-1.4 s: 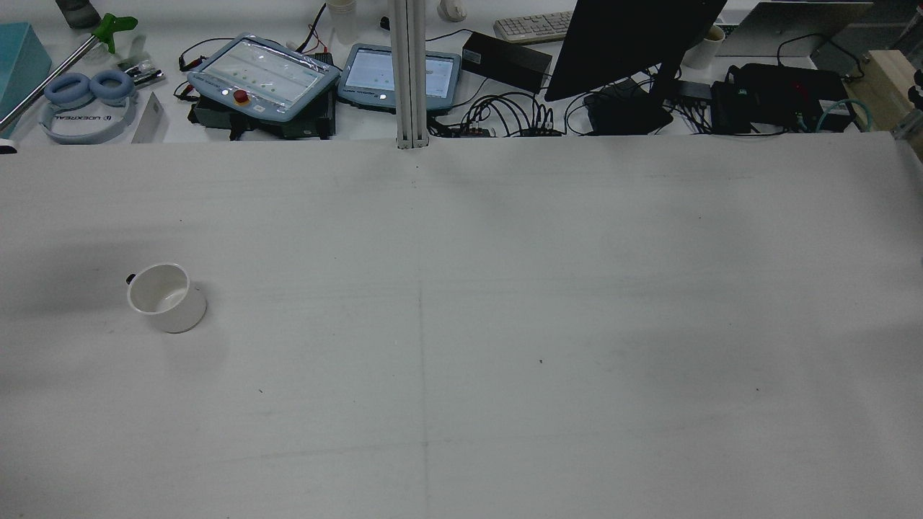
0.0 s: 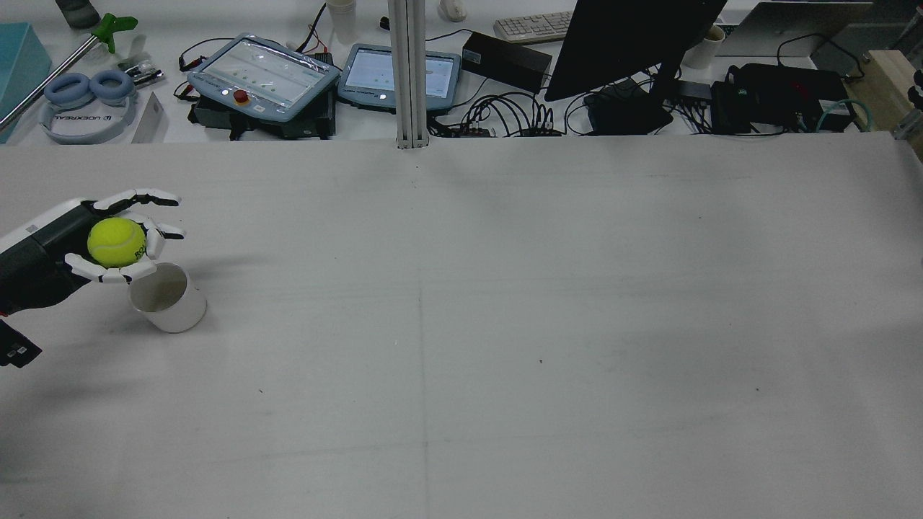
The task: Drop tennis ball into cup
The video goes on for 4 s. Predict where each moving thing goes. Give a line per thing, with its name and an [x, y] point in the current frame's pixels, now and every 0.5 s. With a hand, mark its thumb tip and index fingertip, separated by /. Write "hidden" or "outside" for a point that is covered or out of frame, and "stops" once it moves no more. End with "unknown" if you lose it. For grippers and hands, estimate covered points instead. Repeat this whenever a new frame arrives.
yellow tennis ball: [117, 242] [133, 246] [149, 249] [160, 259] [164, 275] [169, 291] stops
robot hand: [156, 268]/[185, 235] [171, 272]/[187, 244] [186, 275]/[190, 253] [189, 278]/[193, 256] [182, 280]/[194, 251] [174, 282]/[195, 246] [146, 264]/[177, 212] [76, 203]/[117, 139] [22, 153]/[69, 91]

